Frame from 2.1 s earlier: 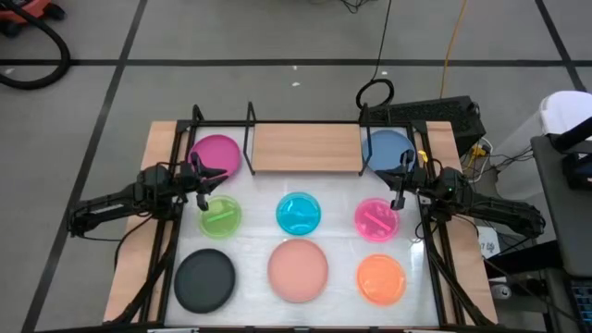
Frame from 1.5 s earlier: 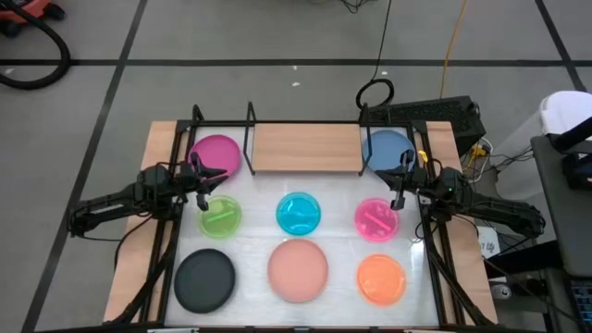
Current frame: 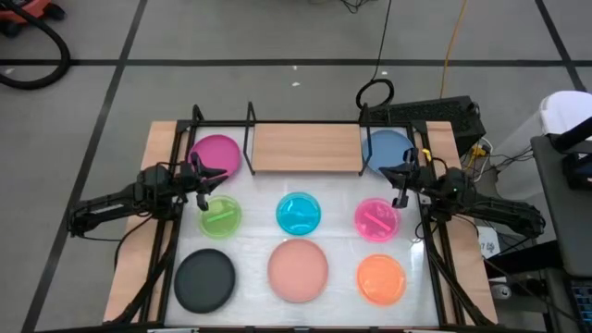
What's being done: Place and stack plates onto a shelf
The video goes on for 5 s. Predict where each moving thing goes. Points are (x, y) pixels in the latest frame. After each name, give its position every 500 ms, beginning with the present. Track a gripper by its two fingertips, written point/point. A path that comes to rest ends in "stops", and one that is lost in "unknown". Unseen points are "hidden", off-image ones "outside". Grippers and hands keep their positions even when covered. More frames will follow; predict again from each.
blue plate: (388, 153) (388, 153) (388, 153) (388, 153) (388, 153) (388, 153) (388, 153) (389, 153) (389, 152) (389, 152) (378, 133)
robot's right gripper: (378, 170)/(378, 170) (378, 164)/(378, 164) (368, 156)/(369, 153) (378, 171)/(381, 163) (378, 177)/(381, 169) (377, 176)/(381, 169) (364, 174)/(367, 167) (366, 174)/(369, 166) (378, 177)/(382, 169) (381, 175)/(382, 172) (380, 166)/(380, 166)

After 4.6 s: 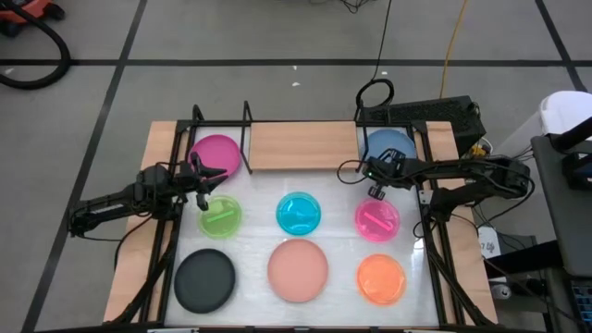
blue plate: (389, 152) (375, 129) (361, 105) (345, 94) (319, 130) (324, 141) stops
robot's left gripper: (228, 171)/(229, 176) (228, 171)/(229, 176) (228, 171)/(229, 176) (228, 171)/(229, 176) (228, 171)/(229, 176) (228, 171)/(229, 176) (228, 171)/(229, 176) (228, 171)/(229, 176) (227, 171)/(228, 176) (220, 161)/(220, 166) (222, 154)/(224, 159)
robot's right gripper: (381, 173)/(382, 172) (382, 161)/(382, 161) (382, 115)/(382, 115) (332, 128)/(332, 128) (324, 155)/(324, 155) (328, 162)/(328, 161) (327, 164)/(327, 160) (325, 166)/(326, 157) (334, 209)/(333, 199) (340, 212)/(338, 201) (340, 210)/(338, 199)

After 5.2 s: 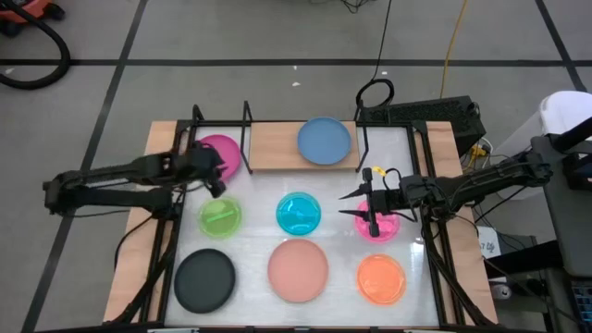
magenta plate: (215, 157) (215, 157) (215, 157) (213, 158) (206, 147) (225, 119) (285, 112) (319, 131) (323, 139) stops
robot's left gripper: (225, 163)/(228, 168) (224, 173)/(227, 177) (219, 176)/(225, 185) (221, 180)/(223, 184) (220, 171)/(220, 171) (223, 133)/(223, 134) (293, 144)/(293, 144) (311, 154)/(311, 157) (312, 153)/(312, 156) (313, 143)/(314, 155) (312, 150)/(315, 164)
robot's right gripper: (340, 210)/(338, 200) (340, 211)/(339, 201) (340, 211)/(339, 201) (340, 211)/(339, 201) (340, 209)/(339, 199) (339, 209)/(338, 199) (352, 208)/(351, 197) (353, 211)/(352, 200) (353, 211)/(352, 200) (352, 210)/(351, 199) (350, 206)/(350, 196)

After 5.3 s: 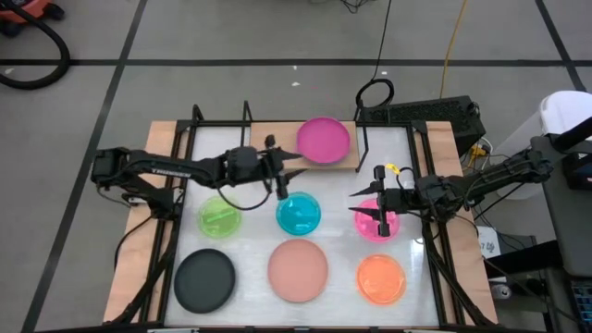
robot's left gripper: (302, 155)/(306, 168) (296, 153)/(300, 166) (297, 155)/(301, 168) (298, 164)/(301, 177) (300, 173)/(302, 187) (291, 176)/(293, 191) (267, 166)/(270, 179) stops
robot's right gripper: (350, 208)/(349, 197) (350, 208)/(349, 197) (350, 208)/(349, 197) (350, 208)/(349, 197) (350, 208)/(349, 197) (339, 226)/(336, 216) (336, 255)/(332, 246) (326, 256)/(323, 248) (320, 245)/(320, 238) (321, 247)/(322, 240) (314, 256)/(314, 249)

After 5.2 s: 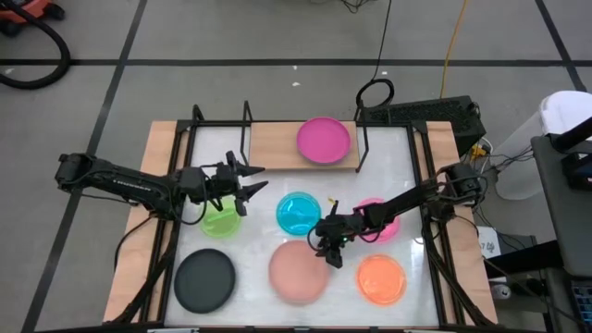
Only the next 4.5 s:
large salmon plate: (299, 271) (320, 279) (312, 263) (317, 189) (321, 132) (323, 139) (328, 139) stops
robot's left gripper: (266, 169)/(269, 181) (266, 169)/(269, 181) (266, 169)/(269, 181) (265, 167)/(268, 180) (265, 167)/(268, 179) (265, 167)/(268, 180) (265, 168)/(269, 180) (265, 168)/(269, 180) (266, 176)/(270, 188) (247, 211)/(249, 223)
robot's right gripper: (315, 255)/(316, 248) (313, 248)/(313, 248) (308, 228)/(308, 228) (330, 131)/(330, 131) (340, 114)/(340, 114) (341, 115)/(342, 114) (335, 110)/(340, 105) (338, 171)/(337, 162) (342, 198)/(340, 189) (342, 199)/(340, 190)

